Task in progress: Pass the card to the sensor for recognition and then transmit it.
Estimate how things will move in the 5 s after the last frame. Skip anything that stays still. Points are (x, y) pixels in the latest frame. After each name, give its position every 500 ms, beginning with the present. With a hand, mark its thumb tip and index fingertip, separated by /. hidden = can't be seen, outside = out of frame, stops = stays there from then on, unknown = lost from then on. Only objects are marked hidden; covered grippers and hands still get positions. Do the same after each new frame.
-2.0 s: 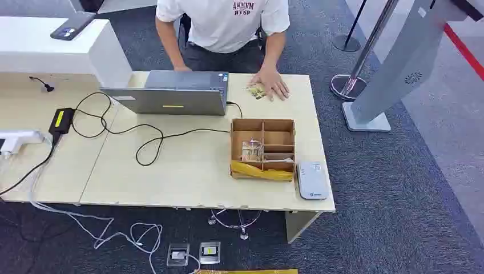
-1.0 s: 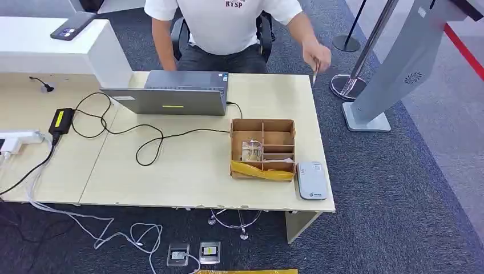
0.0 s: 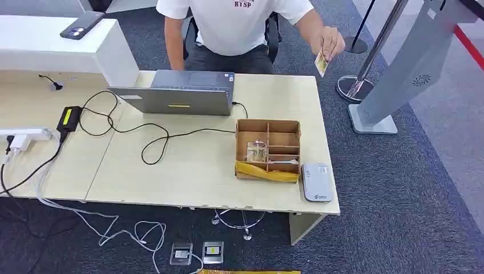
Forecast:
yellow printed card: (321, 63) (321, 51) (336, 29) (329, 37) (326, 68) (311, 111) (313, 104) (312, 108) (325, 129) (332, 147) (333, 159)
human hand: (318, 53)/(325, 58) (316, 42)/(324, 46) (329, 17)/(338, 23) (318, 26)/(327, 28) (314, 62)/(320, 59) (298, 101)/(304, 104) (297, 101)/(303, 106) (290, 103)/(297, 104) (290, 108)/(298, 108) stops
robot hand: outside outside outside outside (338, 92)/(358, 41) (309, 109)/(317, 66) (309, 93)/(318, 66) (309, 96)/(318, 68) (322, 123)/(331, 109) (329, 142)/(338, 134) (330, 154)/(339, 146)

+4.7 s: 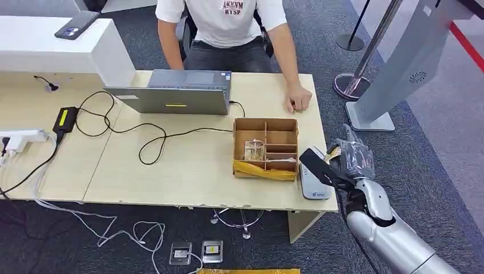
yellow printed card: (334, 154) (332, 162) (330, 171) (329, 180) (346, 151) (363, 92) (344, 78) (329, 80) (305, 90) (274, 102) (272, 98)
human hand: (290, 111)/(297, 110) (289, 111)/(297, 109) (289, 110)/(297, 109) (289, 110)/(296, 108) (279, 101)/(287, 101) (283, 70)/(287, 81) (306, 72)/(313, 76) (323, 81)/(332, 74) (305, 88)/(314, 86) (284, 100)/(295, 104) (290, 100)/(312, 110)
robot hand: (330, 148)/(340, 141) (329, 157)/(338, 150) (327, 167)/(337, 159) (326, 176)/(336, 168) (343, 148)/(352, 140) (358, 86)/(370, 78) (343, 75)/(353, 65) (328, 79)/(340, 62) (322, 89)/(338, 56) (309, 107)/(321, 68) (275, 139)/(278, 105)

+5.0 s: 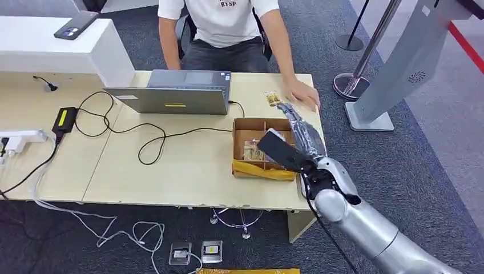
yellow printed card: hidden hidden (280, 154) (280, 154) (280, 154) (280, 154) (280, 154) (279, 154) (279, 154) (281, 148) (284, 140)
robot hand: (275, 139)/(278, 105) (270, 157)/(273, 116) (267, 168)/(272, 124) (269, 169)/(277, 126) (270, 170)/(281, 129) (269, 171)/(278, 131) (268, 173)/(274, 134) (271, 165)/(278, 140) (275, 157)/(282, 146) (280, 149)/(286, 138) (286, 139)/(290, 126)

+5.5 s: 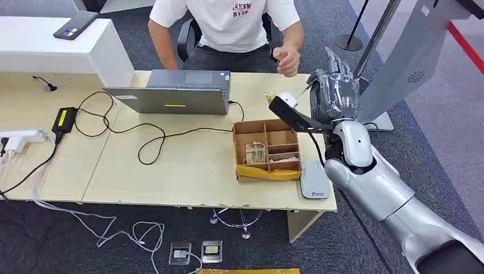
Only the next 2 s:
yellow printed card: (305, 90) (313, 79) (307, 95) (297, 118) (287, 141)
human hand: (275, 55)/(280, 70) (303, 72)/(311, 70) (303, 93)/(312, 91) (295, 116)/(304, 117) (287, 139)/(296, 143)
robot hand: (309, 83)/(318, 72) (315, 73)/(324, 60) (329, 74)/(346, 51) (345, 78)/(373, 43) (361, 83)/(399, 35)

